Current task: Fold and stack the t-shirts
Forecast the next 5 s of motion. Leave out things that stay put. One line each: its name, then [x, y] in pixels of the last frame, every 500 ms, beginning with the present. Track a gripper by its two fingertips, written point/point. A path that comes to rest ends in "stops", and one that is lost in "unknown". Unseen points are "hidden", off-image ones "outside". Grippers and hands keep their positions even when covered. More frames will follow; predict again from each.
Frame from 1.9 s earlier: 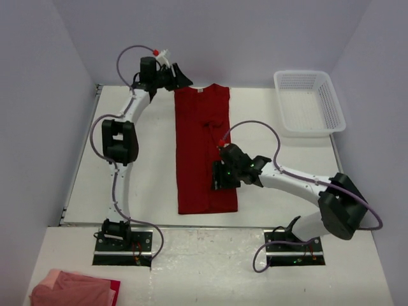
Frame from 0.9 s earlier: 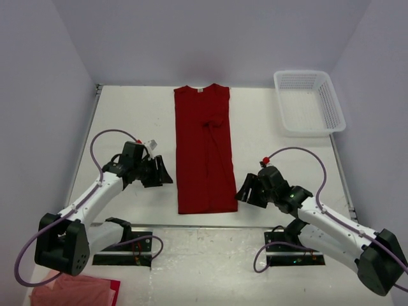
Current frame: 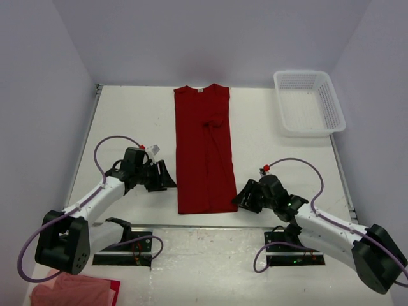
dark red t-shirt: [205, 151] [205, 151] [205, 151] [205, 151] [205, 151] [205, 151] [204, 153] [204, 154] [204, 146] [203, 133] [203, 127]
robot's left gripper: [167, 188]/[176, 185] [167, 188]/[176, 185] [167, 197]/[177, 194] [172, 211]/[181, 208] [177, 209]/[184, 206] [180, 209]/[180, 209] [177, 211]/[177, 211] [177, 211]/[177, 211] [182, 192]/[182, 192] [185, 144]/[185, 144] [184, 135]/[184, 135]
robot's right gripper: [232, 202]/[239, 205] [230, 207]/[232, 208] [230, 209]/[230, 209] [229, 209]/[229, 209] [230, 209]/[230, 209] [231, 209]/[231, 209] [234, 210]/[234, 210] [235, 212]/[235, 212] [230, 193]/[230, 193] [226, 143]/[226, 143] [225, 133]/[225, 133]

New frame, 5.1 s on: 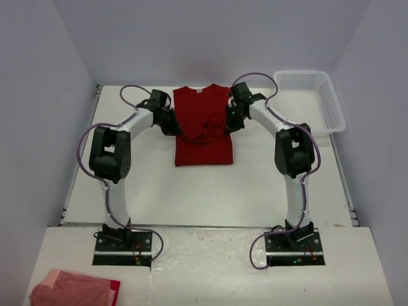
dark red t-shirt: [203, 126] [203, 125] [203, 125] [203, 125] [203, 125] [203, 125] [201, 129] [198, 135] [202, 151] [193, 165] [192, 170]
robot's left gripper: [183, 134]/[183, 134] [179, 131]/[180, 131] [170, 105]/[184, 102] [191, 141]/[191, 141] [197, 131]/[197, 131] [195, 137]/[195, 137] [191, 141]/[191, 141] [189, 151]/[189, 151] [189, 167]/[189, 167] [183, 185]/[183, 185] [179, 176]/[183, 175]
robot's right gripper: [225, 133]/[225, 133] [222, 125]/[225, 125] [224, 115]/[238, 114] [217, 136]/[217, 136] [210, 149]/[210, 149] [212, 156]/[212, 156] [212, 161]/[212, 161] [212, 171]/[212, 171] [207, 192]/[207, 192] [209, 205]/[209, 205] [202, 213]/[209, 212]

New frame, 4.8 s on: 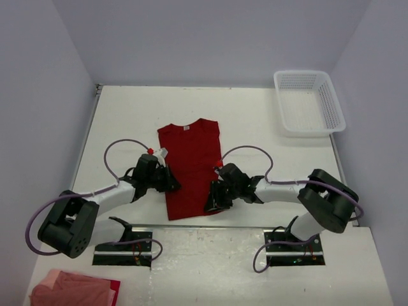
robot's left gripper: [180, 185]/[180, 185] [174, 166]/[182, 165] [162, 183]/[171, 181] [161, 186]/[170, 184] [159, 192]/[167, 191] [160, 205]/[169, 202] [163, 216]/[172, 213] [168, 221]/[176, 217] [174, 219]/[175, 219] [174, 217]/[174, 217] [172, 214]/[172, 214]
robot's right gripper: [204, 210]/[208, 210] [213, 201]/[228, 199] [228, 207]/[242, 208] [217, 202]/[229, 204] [221, 204]/[227, 206] [224, 206]/[224, 206] [224, 206]/[224, 206] [224, 207]/[224, 207] [224, 207]/[224, 207] [224, 210]/[224, 210] [226, 211]/[226, 211]

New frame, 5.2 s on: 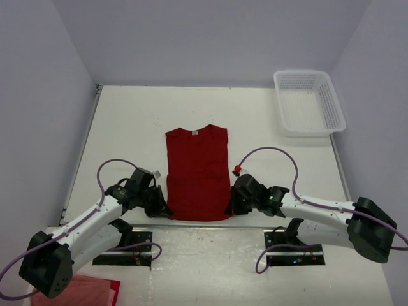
dark red t-shirt: [198, 175] [197, 163] [197, 152] [198, 145] stops
robot's left gripper: [172, 214]/[172, 214] [179, 178]/[179, 178] [175, 144]/[175, 144] [170, 125]/[178, 120] [171, 100]/[183, 96] [174, 123]/[185, 119] [173, 119]/[185, 115] [172, 122]/[184, 118] [171, 128]/[184, 124] [169, 130]/[181, 127] [173, 127]/[173, 127]
robot's right gripper: [226, 211]/[226, 211] [216, 179]/[216, 179] [217, 144]/[217, 144] [215, 119]/[230, 118] [217, 114]/[233, 113] [219, 121]/[228, 122] [217, 125]/[222, 126] [222, 124]/[222, 124] stops

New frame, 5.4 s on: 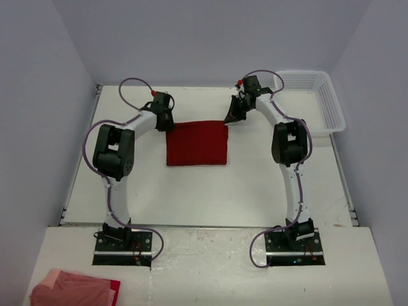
dark red t-shirt: [197, 143] [196, 143] [196, 143] [196, 143] [196, 143] [196, 143] [196, 143] [196, 143] [196, 143] [207, 143] [205, 141]
robot's left gripper: [170, 129]/[170, 129] [155, 125]/[166, 122] [186, 130]/[186, 130] [197, 138]/[197, 138] [188, 144]/[188, 144] [172, 128]/[175, 128] [152, 143]/[169, 136] [158, 152]/[174, 146] [161, 148]/[176, 142] [181, 143]/[191, 140] [188, 140]/[188, 140]
robot's right gripper: [225, 122]/[225, 122] [227, 120]/[234, 122] [228, 133]/[228, 133] [207, 143]/[207, 143] [206, 154]/[206, 154] [204, 149]/[204, 149] [213, 148]/[213, 148] [220, 160]/[220, 160] [222, 157]/[222, 157] [227, 156]/[227, 156] [228, 157]/[228, 157]

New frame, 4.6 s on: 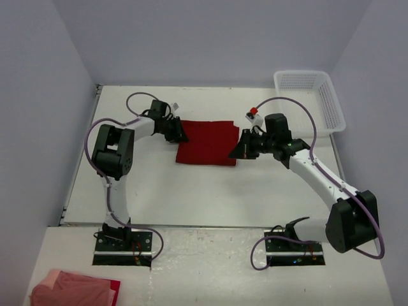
dark red t-shirt: [208, 143] [200, 139] [157, 123] [135, 116] [128, 110] [124, 107] [124, 107] [124, 107] [124, 105] stops
robot's left gripper: [186, 143]/[188, 142] [183, 138]/[183, 138] [137, 118]/[137, 118] [116, 112]/[116, 112] [101, 105]/[102, 105] [93, 104]/[112, 103] [122, 67]/[122, 67] [140, 104]/[140, 104] [142, 118]/[142, 118] [145, 115]/[145, 115] [148, 111]/[148, 111]
robot's right gripper: [228, 156]/[228, 156] [229, 160]/[229, 160] [227, 171]/[227, 171] [229, 179]/[229, 179] [229, 181]/[229, 181] [226, 182]/[226, 182] [226, 188]/[226, 188] [228, 188]/[228, 188] stops

